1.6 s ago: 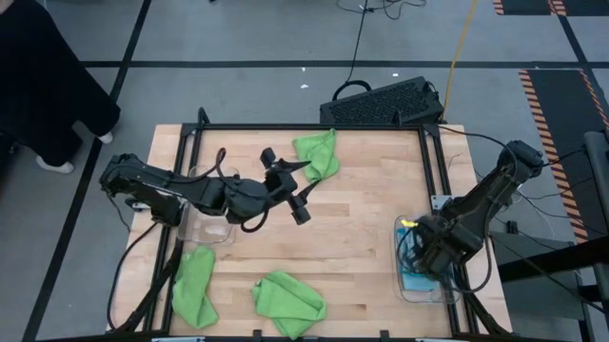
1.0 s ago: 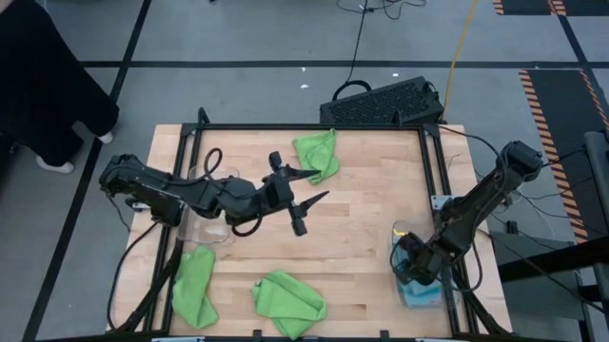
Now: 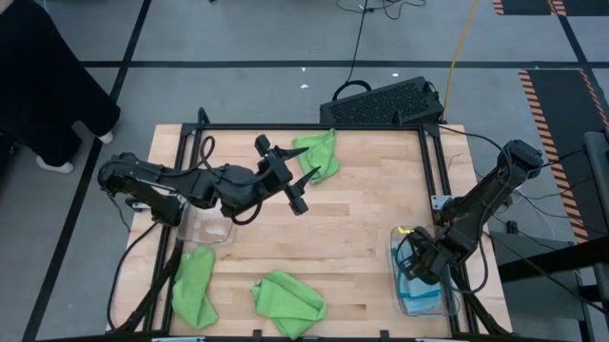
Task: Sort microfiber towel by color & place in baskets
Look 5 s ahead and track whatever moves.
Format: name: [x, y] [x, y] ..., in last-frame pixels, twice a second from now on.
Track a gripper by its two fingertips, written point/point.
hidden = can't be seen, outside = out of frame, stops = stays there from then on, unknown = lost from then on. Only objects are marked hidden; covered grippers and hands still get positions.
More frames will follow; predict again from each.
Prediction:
robot's left gripper: [311, 147]/[322, 164] [305, 150]/[315, 168] [259, 136]/[271, 151] [247, 153]/[257, 167] [221, 162]/[232, 174] [223, 153]/[234, 164] [249, 113]/[263, 121] [279, 117]/[288, 130] [270, 110]/[276, 125] [270, 111]/[276, 125] [274, 116]/[279, 130]
robot's right gripper: [415, 267]/[420, 264] [404, 273]/[408, 271] [417, 271]/[419, 270] [374, 242]/[376, 242] [314, 206]/[314, 206] [298, 189]/[298, 189] [308, 168]/[312, 160] [310, 174]/[316, 169] [313, 177]/[319, 174] [316, 174]/[322, 172] [323, 168]/[330, 166]

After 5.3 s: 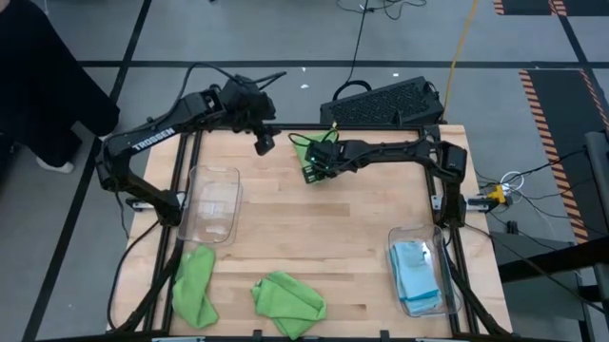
green microfiber towel: [317, 155] [317, 155] [317, 155] [317, 155] [318, 156] [318, 157] [317, 157] [316, 161] [317, 164] [317, 167] [318, 169]
robot's left gripper: [275, 118]/[281, 132] [279, 125]/[284, 139] [282, 147]/[286, 161] [287, 165]/[293, 176] [302, 162]/[308, 173] [303, 183]/[310, 192] [292, 168]/[299, 179] [294, 166]/[302, 177] [302, 176]/[308, 188] [300, 174]/[306, 185] [303, 171]/[309, 181]
robot's right gripper: [320, 171]/[326, 169] [320, 178]/[326, 175] [321, 184]/[322, 184] [324, 167]/[324, 167] [322, 161]/[322, 161] [329, 174]/[332, 173] [320, 179]/[328, 176] [318, 184]/[319, 183] [319, 178]/[319, 178] [319, 176]/[319, 176] [315, 170]/[315, 170]

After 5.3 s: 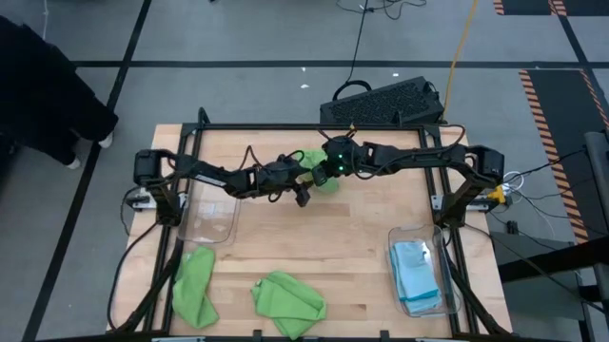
green microfiber towel: [319, 171] [319, 172] [320, 173] [321, 175] [318, 173] [316, 171] [313, 169] [315, 166] [316, 176] [324, 185] [323, 182]
robot's left gripper: [311, 170]/[317, 181] [312, 169]/[318, 179] [314, 174]/[319, 184] [315, 175]/[319, 185] [312, 175]/[314, 178] [311, 173]/[311, 173] [293, 154]/[294, 155] [286, 147]/[286, 148] [274, 149]/[276, 151] [276, 166]/[279, 169] [275, 141]/[283, 151]
robot's right gripper: [314, 168]/[314, 168] [313, 174]/[313, 174] [320, 178]/[320, 178] [315, 175]/[315, 175] [314, 175]/[315, 175] [323, 176]/[323, 176] [348, 161]/[348, 161] [349, 156]/[349, 156] [357, 159]/[358, 159] [370, 180]/[374, 179] [340, 178]/[346, 174]

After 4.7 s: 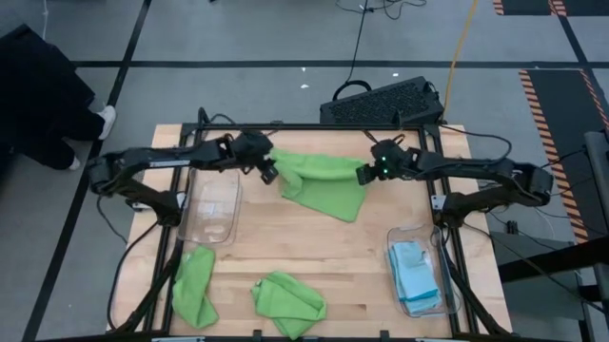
green microfiber towel: [323, 182] [323, 181] [331, 194] [337, 196] [340, 197] [336, 198] [331, 199] stops
robot's left gripper: [271, 153]/[277, 161] [277, 139]/[284, 148] [282, 154]/[289, 162] [287, 172]/[293, 181] [307, 182]/[312, 193] [270, 163]/[275, 176] [267, 159]/[272, 171] [276, 197]/[278, 212] [279, 221]/[280, 235] [286, 229]/[286, 243] [286, 232]/[287, 246]
robot's right gripper: [358, 173]/[366, 170] [337, 199]/[342, 195] [366, 230]/[369, 223] [345, 215]/[348, 208] [334, 225]/[336, 218] [299, 237]/[300, 229] [301, 234]/[301, 225] [342, 229]/[341, 220] [367, 242]/[366, 232] [368, 241]/[368, 232] [369, 245]/[369, 236]

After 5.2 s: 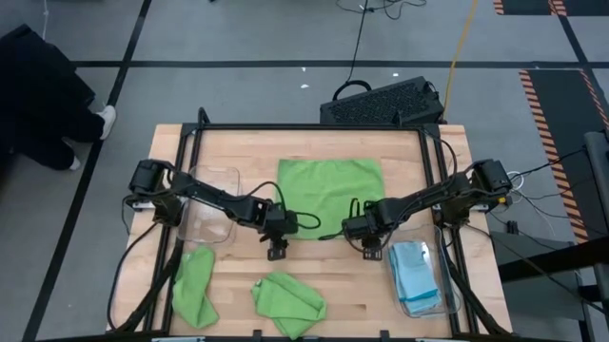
green microfiber towel: [331, 199] [326, 201] [320, 203] [315, 205] [316, 208] [316, 210] stops
robot's left gripper: [288, 232]/[289, 245] [275, 227]/[277, 239] [266, 233]/[269, 245] [256, 234]/[261, 246] [259, 237]/[264, 249] [269, 241]/[272, 253] [267, 243]/[267, 244] [263, 252]/[263, 252] [261, 255]/[261, 255] [262, 235]/[263, 236] [264, 230]/[264, 230]
robot's right gripper: [367, 241]/[367, 231] [362, 238]/[363, 229] [365, 243]/[364, 233] [359, 252]/[358, 243] [359, 257]/[357, 248] [356, 262]/[353, 253] [361, 254]/[361, 253] [364, 255]/[364, 255] [371, 250]/[371, 250] [368, 235]/[368, 235] [366, 221]/[366, 221]

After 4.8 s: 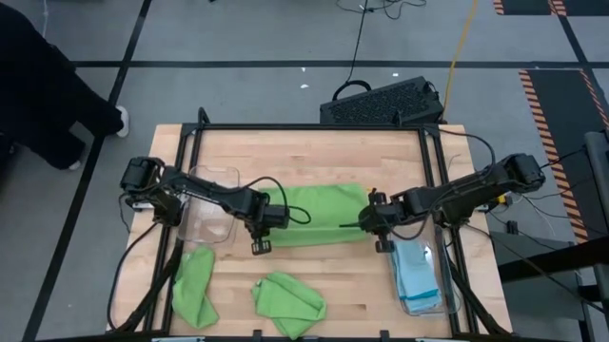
green microfiber towel: [315, 216] [316, 212] [316, 206] [316, 204] stops
clear plastic basket: [423, 270] [423, 270] [414, 260] [409, 255] stops
folded blue microfiber towels: [415, 276] [415, 276] [406, 267] [401, 262] stops
robot's left gripper: [263, 233]/[263, 233] [266, 220]/[266, 221] [272, 200]/[272, 201] [268, 198]/[268, 199] [270, 198]/[270, 199] [263, 197]/[263, 197] [268, 197]/[268, 199] [269, 195]/[269, 198] [259, 191]/[262, 201] [260, 187]/[265, 199] [272, 174]/[279, 186]
robot's right gripper: [367, 228]/[367, 228] [367, 212]/[367, 212] [367, 200]/[367, 200] [365, 201]/[365, 201] [355, 196]/[355, 196] [356, 192]/[356, 192] [357, 187]/[357, 187] [357, 187]/[358, 187] [353, 180]/[356, 173] [347, 184]/[351, 175] [345, 182]/[352, 176]

